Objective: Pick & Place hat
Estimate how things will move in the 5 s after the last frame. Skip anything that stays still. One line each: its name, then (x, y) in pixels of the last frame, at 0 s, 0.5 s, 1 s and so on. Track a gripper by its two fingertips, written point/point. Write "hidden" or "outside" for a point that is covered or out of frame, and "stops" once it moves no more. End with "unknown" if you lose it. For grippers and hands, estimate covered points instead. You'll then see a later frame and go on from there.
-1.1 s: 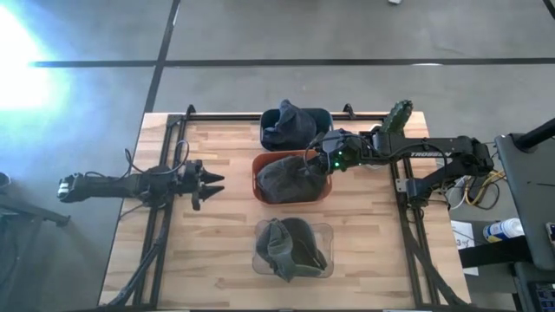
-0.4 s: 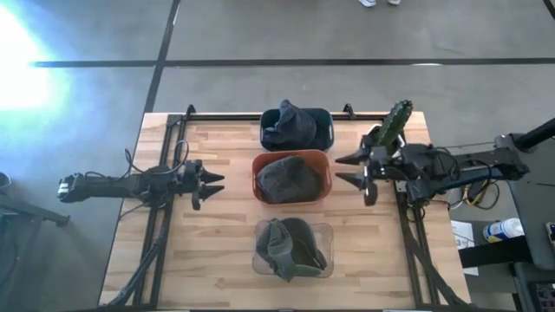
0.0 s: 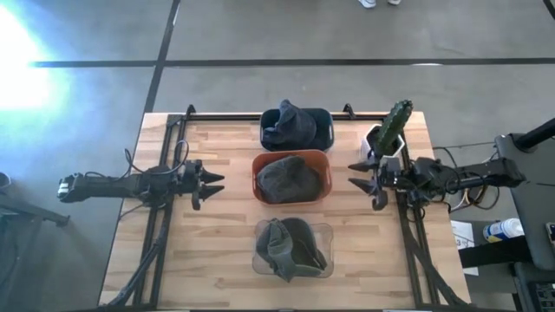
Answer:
robot's right gripper: (348, 177)/(348, 166) (356, 181)/(355, 170) (353, 191)/(351, 180) stops

